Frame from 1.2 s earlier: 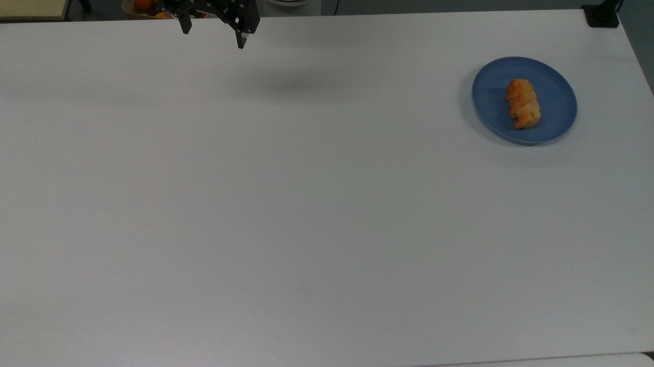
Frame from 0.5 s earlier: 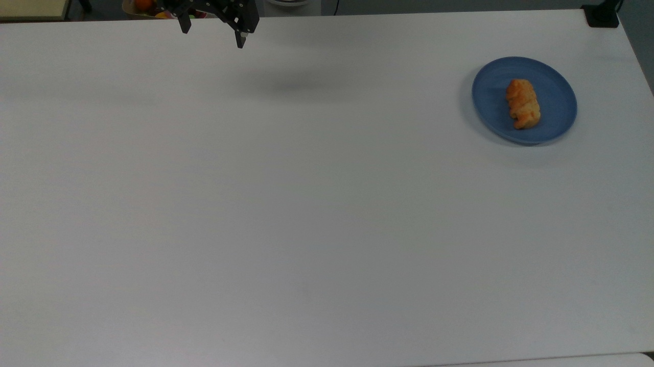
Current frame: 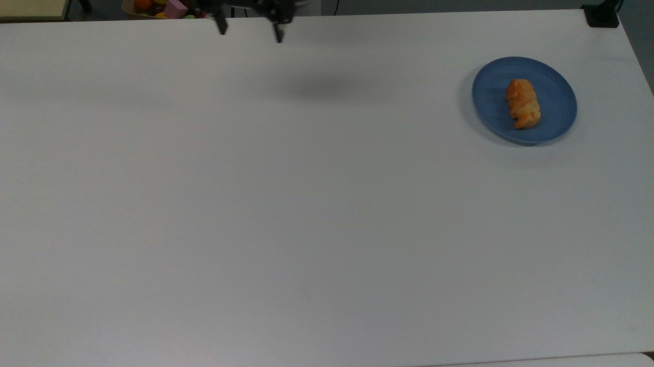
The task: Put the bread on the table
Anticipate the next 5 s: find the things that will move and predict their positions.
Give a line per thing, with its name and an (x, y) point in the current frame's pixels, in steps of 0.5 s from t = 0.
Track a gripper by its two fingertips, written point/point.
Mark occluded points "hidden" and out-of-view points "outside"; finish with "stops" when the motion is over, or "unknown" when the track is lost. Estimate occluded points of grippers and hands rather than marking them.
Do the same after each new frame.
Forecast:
golden brown bread: (523, 104) (523, 104) (523, 104) (523, 104) (523, 104) (523, 104) (523, 104) (524, 105) (529, 83) (504, 46) (406, 35)
black two-finger gripper: (223, 34)/(280, 42) (332, 19)/(395, 22) (429, 10)/(493, 7) (488, 40)/(546, 35) (499, 79)/(551, 75) (503, 94)/(550, 91) (505, 105)/(543, 102) (513, 109)/(536, 106) (523, 83)/(536, 80) (499, 43)/(512, 41) (400, 29)/(415, 28)

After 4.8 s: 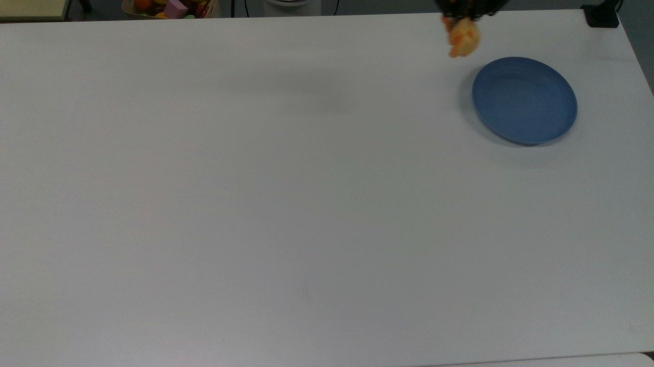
golden brown bread: (461, 28) (315, 47) (201, 56) (172, 100) (210, 162) (246, 198) (255, 211) (263, 209) (270, 211) (279, 211) (279, 211)
black two-finger gripper: (456, 21)/(470, 20) (308, 41)/(323, 41) (190, 48)/(206, 50) (161, 94)/(177, 96) (201, 157)/(216, 158) (237, 196)/(253, 198) (246, 210)/(270, 212) (254, 209)/(303, 214) (257, 212)/(305, 215) (257, 208)/(306, 213) (259, 163)/(314, 173)

